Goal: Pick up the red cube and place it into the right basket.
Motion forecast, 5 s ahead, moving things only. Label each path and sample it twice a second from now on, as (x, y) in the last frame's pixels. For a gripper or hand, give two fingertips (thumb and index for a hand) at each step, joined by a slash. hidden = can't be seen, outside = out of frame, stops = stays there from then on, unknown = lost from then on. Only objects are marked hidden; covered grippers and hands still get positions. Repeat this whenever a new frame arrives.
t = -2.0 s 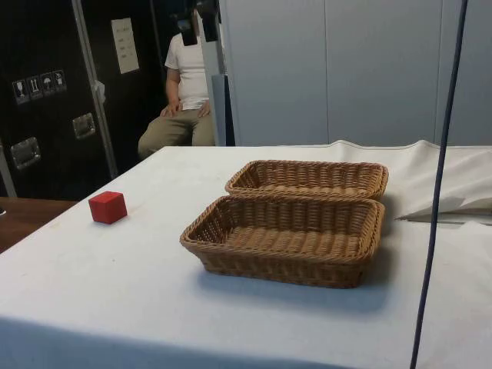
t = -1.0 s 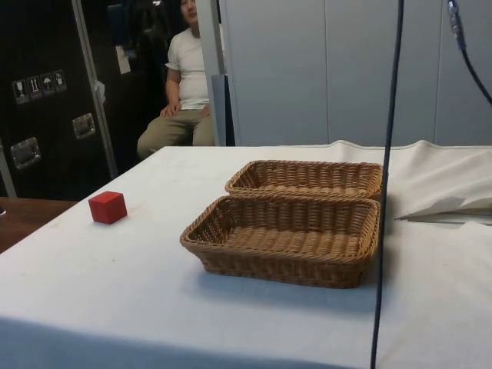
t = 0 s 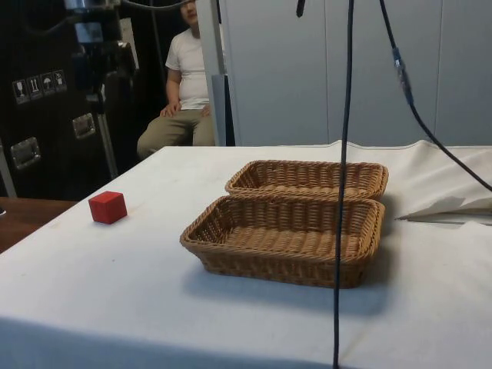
red cube: (108, 208) (108, 208) (108, 208) (108, 208) (108, 208) (108, 208) (108, 208) (108, 208) (108, 208) (107, 201) (105, 187)
black robot gripper: (97, 112)/(128, 103) (98, 138)/(130, 125) (89, 158)/(121, 144) (83, 175)/(115, 159) (80, 191)/(114, 174) (85, 206)/(118, 190) (91, 218)/(123, 201) (91, 217)/(124, 201) (96, 216)/(122, 201) (97, 210)/(119, 196) (95, 197)/(116, 183)

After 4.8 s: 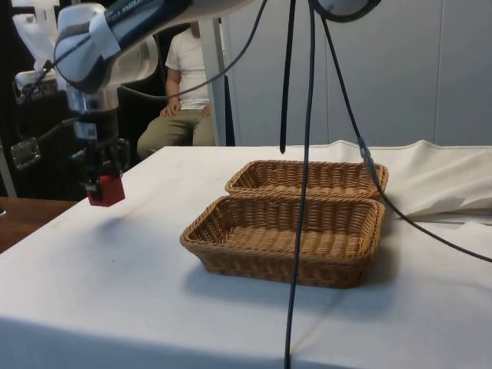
red cube: (105, 191) (104, 181) (99, 180) (95, 172) (91, 155) (87, 146) (84, 148) (83, 144) (87, 143) (98, 145) (108, 145)
black robot gripper: (95, 200)/(117, 186) (94, 191)/(115, 178) (89, 190)/(111, 176) (85, 183)/(107, 169) (81, 165)/(104, 152) (77, 156)/(100, 143) (73, 158)/(97, 145) (72, 154)/(96, 141) (77, 153)/(100, 140) (88, 156)/(110, 142) (99, 155)/(119, 142)
human hand on the left: (181, 111)/(173, 116) (181, 111)/(173, 116) (181, 111)/(173, 116) (181, 111)/(173, 116) (181, 111)/(173, 116) (180, 87)/(174, 88) (185, 35)/(181, 28) (193, 24)/(194, 20) (195, 45)/(203, 48) outside outside
human hand on the right: (201, 111)/(204, 116) (201, 111)/(204, 116) (201, 111)/(204, 116) (201, 111)/(204, 116) (201, 111)/(204, 116) (201, 111)/(204, 116) (201, 111)/(203, 116) (193, 86)/(193, 92) (183, 47)/(178, 55) outside outside

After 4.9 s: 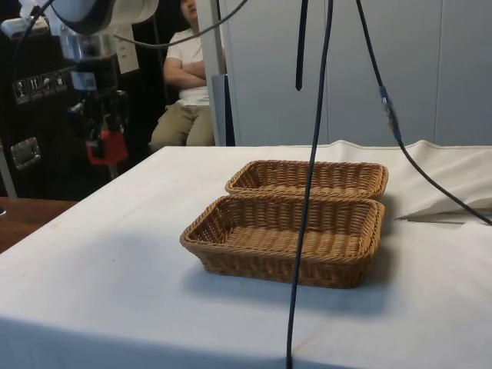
red cube: (107, 147) (114, 136) (121, 125) (127, 117) (130, 117) (137, 111) (145, 106) (156, 101) (173, 99) (195, 104) (220, 112)
black robot gripper: (98, 158)/(118, 144) (106, 147)/(124, 133) (114, 136)/(131, 123) (120, 127)/(137, 115) (123, 127)/(140, 115) (130, 121)/(146, 109) (139, 115)/(154, 103) (151, 111)/(164, 99) (168, 108)/(180, 97) (191, 112)/(201, 101) (217, 121)/(224, 109)

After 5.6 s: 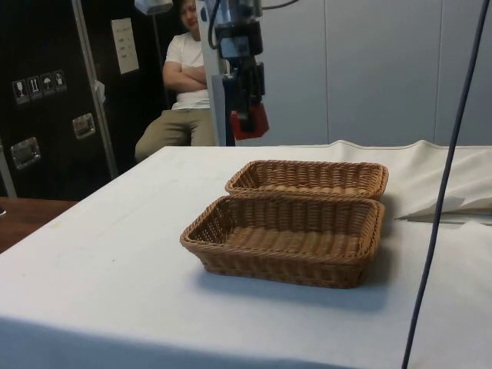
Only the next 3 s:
red cube: (249, 122) (264, 138) (277, 155) (279, 173) (281, 181) stops
black robot gripper: (248, 131)/(252, 118) (262, 149)/(267, 134) (275, 166)/(279, 151) (278, 184)/(282, 167) (277, 192)/(284, 171) (273, 191)/(286, 166) (267, 171)/(280, 149)

